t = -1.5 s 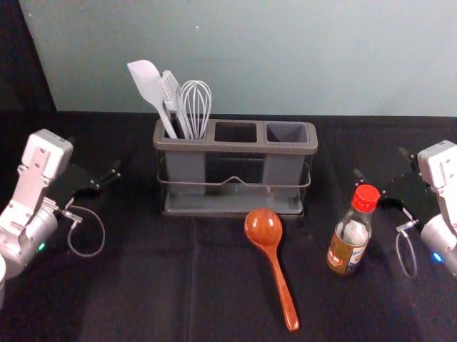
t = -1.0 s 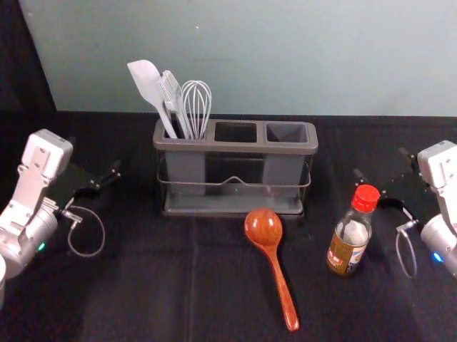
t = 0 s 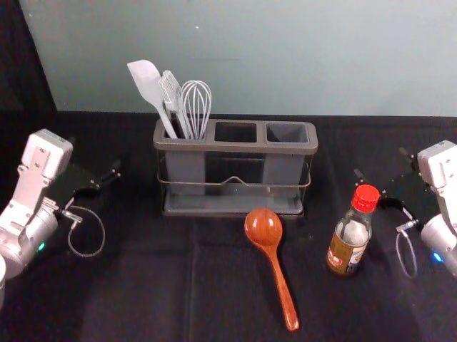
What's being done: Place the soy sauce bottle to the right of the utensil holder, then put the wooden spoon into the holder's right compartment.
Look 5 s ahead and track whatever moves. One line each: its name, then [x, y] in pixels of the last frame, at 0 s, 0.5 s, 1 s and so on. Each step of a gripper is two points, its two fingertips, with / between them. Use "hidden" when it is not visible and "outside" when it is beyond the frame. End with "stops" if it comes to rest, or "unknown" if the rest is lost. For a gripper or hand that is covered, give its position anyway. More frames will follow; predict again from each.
robot's right gripper: [357, 175]/[398, 153] [357, 175]/[398, 153] [357, 175]/[398, 153] [357, 175]/[398, 153] [357, 175]/[398, 153] [357, 175]/[398, 153] [377, 182]/[420, 159] [411, 199]/outside [395, 194]/[439, 168] [346, 205]/[384, 180] [332, 208]/[370, 181]

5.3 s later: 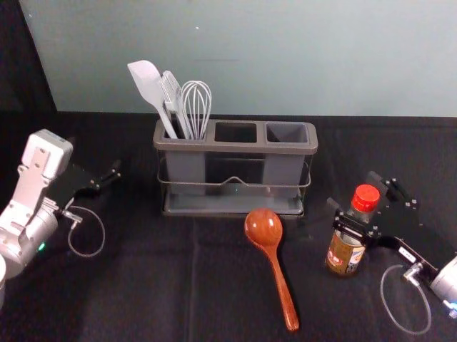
soy sauce bottle with red cap: [352, 233] [352, 233] [352, 233] [354, 230] [364, 204] [353, 187] [341, 174] [333, 167] stops
robot's right gripper: [329, 206]/[368, 179] [333, 203]/[372, 178] [338, 200]/[368, 180] [349, 195]/[364, 185] [359, 170]/[374, 159] [349, 151]/[362, 141] [336, 139]/[349, 131] [328, 134]/[341, 125] [326, 132]/[340, 123] [329, 118]/[361, 100] [328, 145]/[367, 118]

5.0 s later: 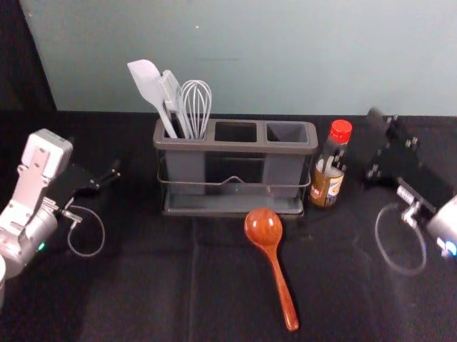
robot's right gripper: [328, 145]/[367, 118] [286, 225]/[321, 193] [274, 240]/[309, 208] [275, 240]/[309, 208] [270, 258]/[305, 227] [267, 260]/[304, 233] [254, 249]/[291, 226] [246, 245]/[284, 224] [243, 247]/[281, 225] [243, 244]/[280, 223] [241, 242]/[278, 221]

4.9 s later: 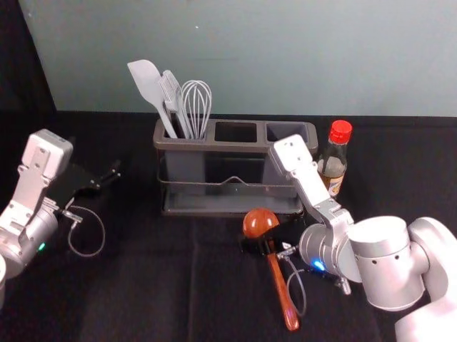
wooden spoon: [271, 259] [271, 259] [271, 258] [273, 257] [281, 256] [290, 255] [310, 229] [323, 189] [323, 153] [321, 140] [322, 136]
robot's right gripper: [241, 242]/[279, 222] [240, 238]/[277, 218] [238, 234]/[275, 214] [240, 231]/[271, 215] [242, 232]/[273, 214] [251, 227]/[283, 205] [281, 202]/[315, 178] [297, 168]/[335, 142] [296, 127]/[336, 98] [294, 117]/[336, 87] [294, 117]/[336, 87]

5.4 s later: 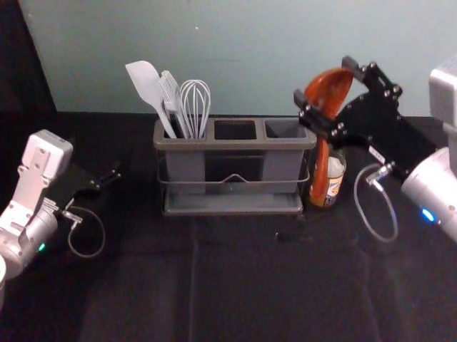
wooden spoon: [326, 120] [311, 73] [301, 53] [294, 81] [284, 111] [275, 125] stops
robot's right gripper: [298, 98]/[342, 67] [282, 45]/[326, 14] [275, 22]/outside [267, 57]/[306, 31] [261, 97]/[295, 70] [265, 90]/[308, 59] [314, 126]/[360, 99] [377, 135]/[423, 119] [360, 143]/[402, 130] [348, 136]/[389, 124] [348, 137]/[389, 124]

